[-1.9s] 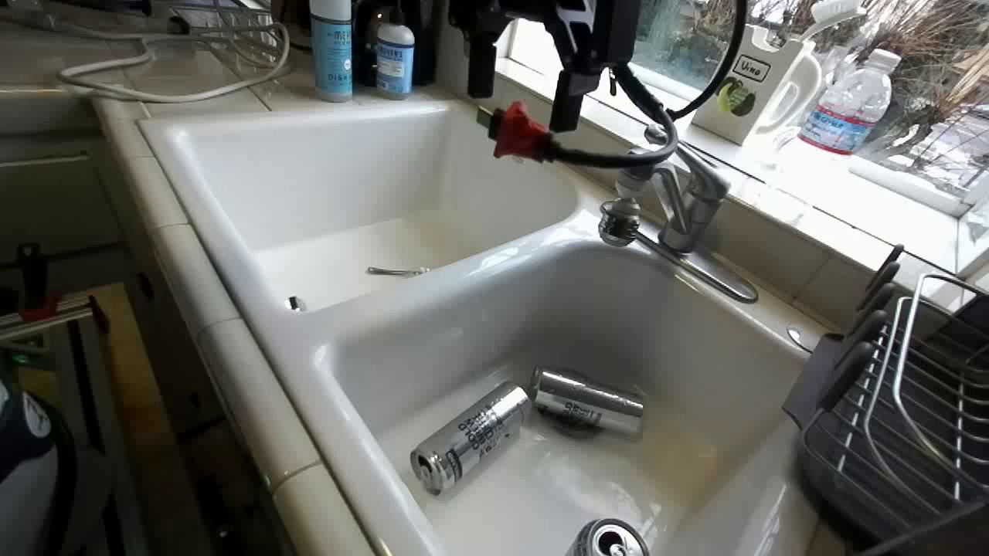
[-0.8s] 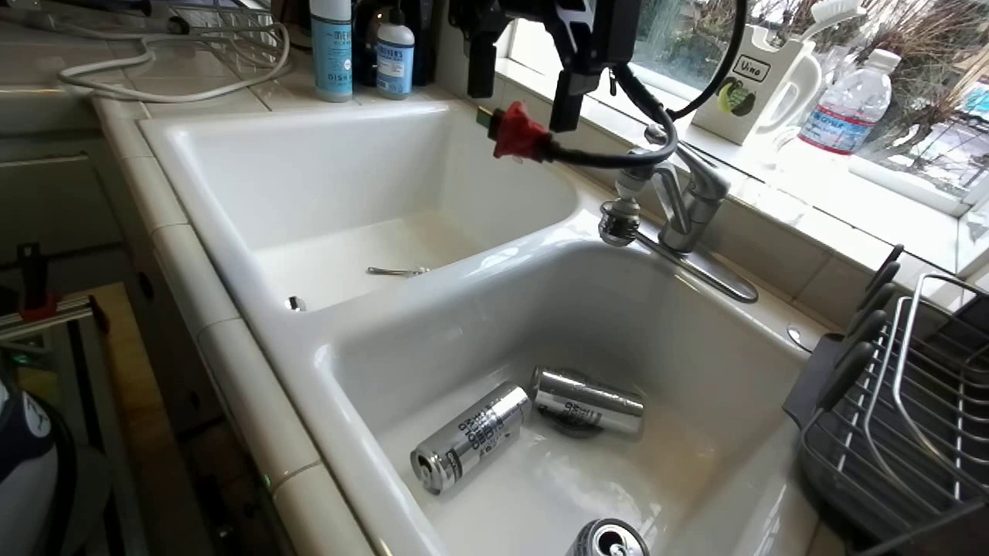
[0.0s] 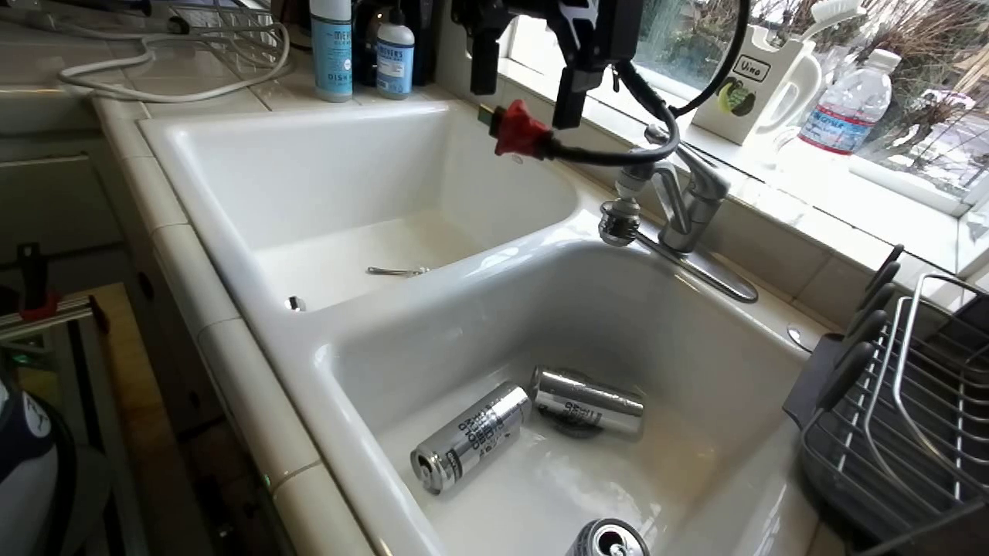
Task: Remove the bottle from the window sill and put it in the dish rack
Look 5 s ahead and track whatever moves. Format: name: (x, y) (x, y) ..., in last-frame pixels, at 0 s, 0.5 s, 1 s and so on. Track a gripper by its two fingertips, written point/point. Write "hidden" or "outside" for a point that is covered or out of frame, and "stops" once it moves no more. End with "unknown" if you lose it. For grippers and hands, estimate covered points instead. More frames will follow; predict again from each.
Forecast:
black robot gripper: (482, 93)/(566, 127) (569, 28)/(672, 49) outside outside outside outside (838, 19)/(941, 42) (851, 16)/(954, 43) (845, 19)/(948, 50) (843, 30)/(938, 61) (849, 49)/(924, 73)

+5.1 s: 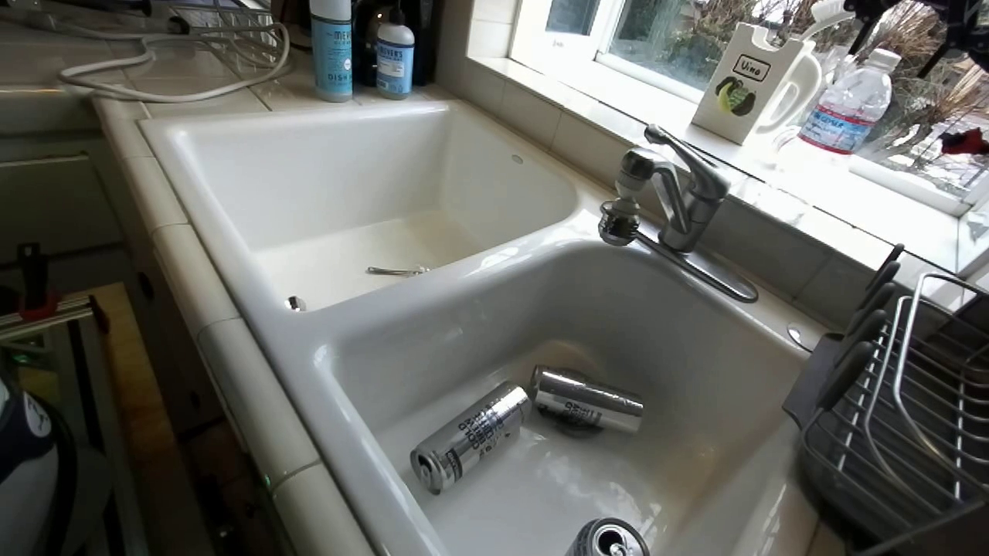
clear plastic water bottle: (839, 124) (839, 124) (844, 120) (864, 108) (911, 104) (944, 162) hidden (978, 329) (967, 332) (958, 335) (953, 317)
black robot gripper: (851, 54)/(919, 76) (853, 59)/(908, 77) (867, 58)/(905, 69) (882, 46)/(918, 59) outside outside outside outside outside outside outside

